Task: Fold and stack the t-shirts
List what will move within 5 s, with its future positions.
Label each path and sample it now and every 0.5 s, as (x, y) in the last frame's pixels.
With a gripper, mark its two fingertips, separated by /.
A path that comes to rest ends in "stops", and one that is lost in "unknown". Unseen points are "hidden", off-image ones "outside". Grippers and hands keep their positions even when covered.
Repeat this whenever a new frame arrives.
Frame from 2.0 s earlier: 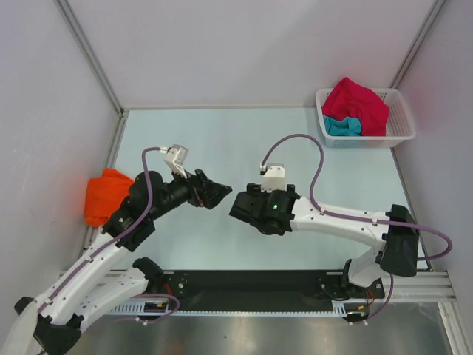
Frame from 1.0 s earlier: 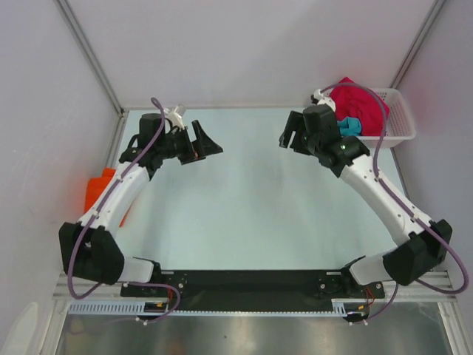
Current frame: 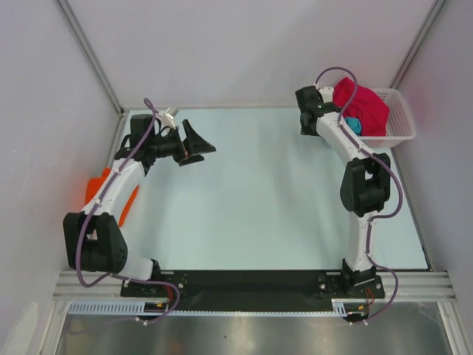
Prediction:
white plastic laundry basket: (365, 118) (365, 118) (364, 123) (289, 140) (225, 154) (224, 153) (223, 153) (224, 154) (215, 152) (190, 146) (165, 139)
red t-shirt: (367, 116) (367, 116) (369, 123) (290, 138) (222, 151) (221, 151) (221, 151) (224, 152) (213, 152) (187, 146) (161, 140)
crimson t-shirt: (356, 105) (356, 105) (361, 112) (277, 131) (205, 147) (206, 147) (208, 146) (210, 147) (197, 146) (172, 141) (148, 136)
teal t-shirt: (342, 126) (342, 126) (340, 132) (273, 156) (216, 177) (216, 177) (216, 177) (218, 179) (210, 179) (194, 170) (177, 161)
robot's left gripper: (204, 157)/(215, 148) (201, 168)/(211, 163) (198, 170)/(208, 169) (199, 179)/(209, 176) (196, 183)/(208, 179) (195, 183)/(207, 179) (197, 179)/(209, 173) (232, 183)/(248, 178) (232, 180)/(252, 180) (227, 178)/(234, 179) (202, 158)/(204, 157)
robot's right gripper: (316, 133)/(336, 134) (318, 134)/(336, 134) (318, 136)/(318, 136) (254, 161)/(256, 161) (204, 198)/(207, 196) (189, 172)/(198, 166) (229, 149)/(240, 146) (253, 170)/(265, 168) (263, 170)/(275, 168) (269, 166)/(281, 164) (280, 166)/(293, 164)

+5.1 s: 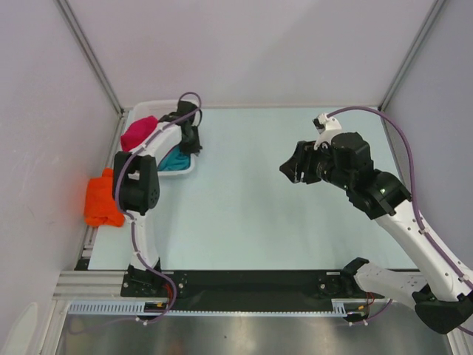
white plastic laundry basket: (160, 138) (134, 143) (122, 150) (120, 150) (123, 143) (125, 139) (122, 144) stops
red t-shirt: (157, 139) (132, 145) (123, 150) (123, 150) (124, 144) (126, 141) (124, 146) (124, 146) (118, 146) (122, 146) (124, 146)
crimson t-shirt: (143, 135) (114, 142) (100, 149) (99, 150) (103, 146) (104, 142) (99, 146) (101, 147) stops
teal t-shirt: (174, 159) (151, 162) (138, 171) (136, 170) (141, 162) (141, 158) (132, 165) (134, 164) (130, 163) stops
folded orange t-shirt: (108, 197) (104, 203) (100, 211) stops
robot's left gripper: (194, 156)/(196, 155) (160, 158)/(163, 157) (154, 168)/(157, 166) (152, 168)/(156, 166) (157, 157)/(160, 156) (160, 152)/(163, 150) (145, 169)/(157, 160) (151, 151)/(171, 142) (164, 165)/(183, 156) (159, 158)/(179, 149) (135, 141)/(157, 129)
robot's right gripper: (281, 167)/(294, 164) (279, 168)/(292, 166) (272, 170)/(284, 168) (268, 173)/(280, 170) (267, 170)/(279, 167) (266, 165)/(279, 162) (260, 169)/(272, 166) (259, 174)/(270, 171) (257, 175)/(268, 172) (254, 176)/(266, 173) (252, 177)/(263, 174)

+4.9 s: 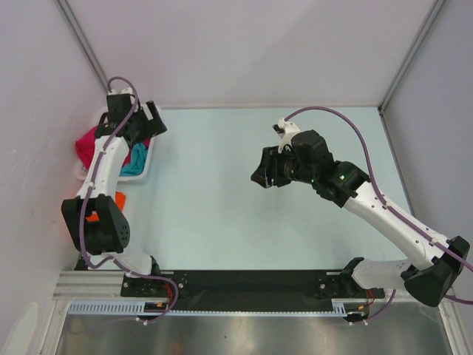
red t-shirt: (124, 146) (124, 146) (124, 146) (124, 145) (126, 142) (136, 126) (195, 114) (218, 152) (221, 157) stops
robot's left gripper: (142, 138)/(164, 128) (120, 147)/(141, 134) (105, 160)/(122, 143) (111, 165)/(126, 147) (124, 149)/(124, 149) (126, 117)/(126, 117) (186, 112)/(186, 112) (197, 155)/(211, 147) (195, 169)/(211, 161) (206, 173)/(223, 165) (208, 178)/(227, 173)
robot's right gripper: (252, 177)/(263, 174) (252, 177)/(263, 174) (252, 180)/(264, 176) (251, 186)/(262, 182) (237, 186)/(248, 182) (226, 197)/(236, 192) (233, 190)/(244, 185) (241, 188)/(252, 183) (238, 179)/(251, 176) (239, 154)/(250, 152) (236, 152)/(246, 150)

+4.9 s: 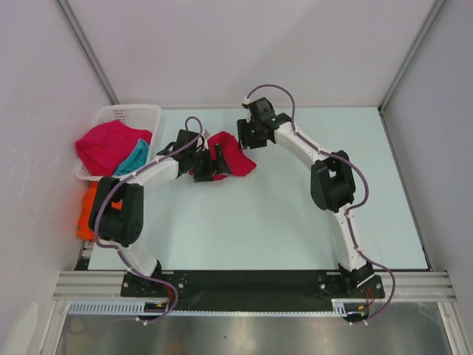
red t-shirt: (222, 157) (225, 157) (225, 157) (238, 154) (246, 159) (256, 163) (264, 166) (265, 167) (266, 167) (260, 164) (247, 164)
robot's left gripper: (213, 179)/(231, 173) (205, 175)/(222, 170) (215, 175)/(215, 175) (215, 174)/(215, 174) (209, 171)/(209, 171) (208, 163)/(208, 163) (237, 188)/(250, 185) (248, 189)/(252, 188) (248, 182)/(248, 182) (230, 139)/(230, 139) (185, 132)/(185, 132)
robot's right gripper: (239, 149)/(250, 147) (238, 152)/(238, 152) (241, 156)/(241, 156) (251, 138)/(251, 138) (261, 143)/(261, 143) (272, 146)/(272, 146) (274, 151)/(274, 151) (272, 154)/(272, 154) (277, 152)/(277, 152) (284, 155)/(284, 155) (297, 153)/(297, 153)

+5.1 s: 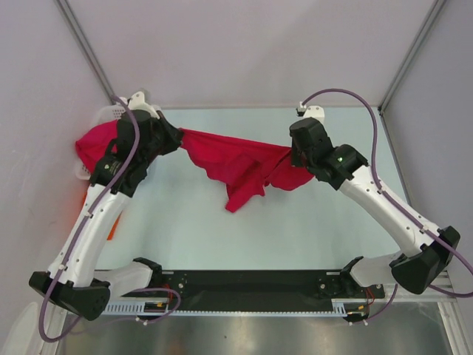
red t-shirt: (245, 164) (248, 169) (253, 185) (253, 193) (246, 197) (244, 198) (244, 198) (244, 198) (244, 198) (242, 199) (236, 198)
robot's left gripper: (181, 132)/(181, 132) (179, 138)/(179, 138) (191, 170)/(191, 170) (191, 172)/(191, 172) (186, 168)/(186, 168) (187, 168)/(187, 168) (189, 166)/(189, 166) (190, 165)/(190, 165) (188, 168)/(188, 168) (185, 168)/(185, 168) (179, 165)/(179, 165)
robot's right gripper: (298, 152)/(298, 152) (301, 153)/(301, 153) (294, 179)/(294, 179) (291, 193)/(291, 193) (287, 220)/(297, 220) (257, 218)/(267, 216) (233, 225)/(242, 221) (228, 227)/(236, 223) (231, 226)/(238, 223) (238, 227)/(240, 226) (252, 221)/(252, 221)

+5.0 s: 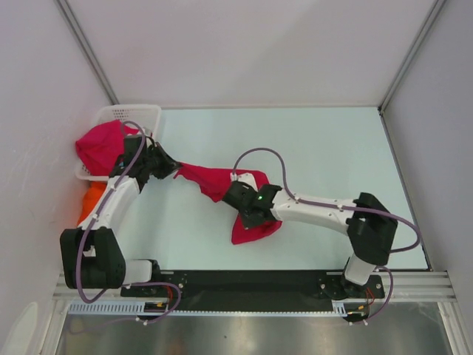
red t-shirt: (236, 198) (228, 197) (228, 197) (228, 197) (229, 196) (230, 189) (233, 190) (235, 192) (238, 195) stops
robot's left gripper: (180, 165)/(180, 165) (174, 164)/(174, 164) (174, 167)/(174, 167) (173, 166)/(173, 166) (174, 166)/(174, 166) (162, 168)/(162, 168) (156, 154)/(156, 154) (172, 175)/(172, 175) (168, 171)/(178, 157) (168, 178)/(181, 165) (178, 185)/(192, 172)
robot's right gripper: (251, 222)/(251, 222) (259, 217)/(267, 215) (232, 224)/(249, 218) (226, 229)/(241, 222) (237, 226)/(237, 226) (275, 188)/(275, 188) (310, 183)/(310, 183) (292, 197)/(292, 197) (284, 186)/(287, 185) (279, 182)/(291, 180) (270, 181)/(282, 179)

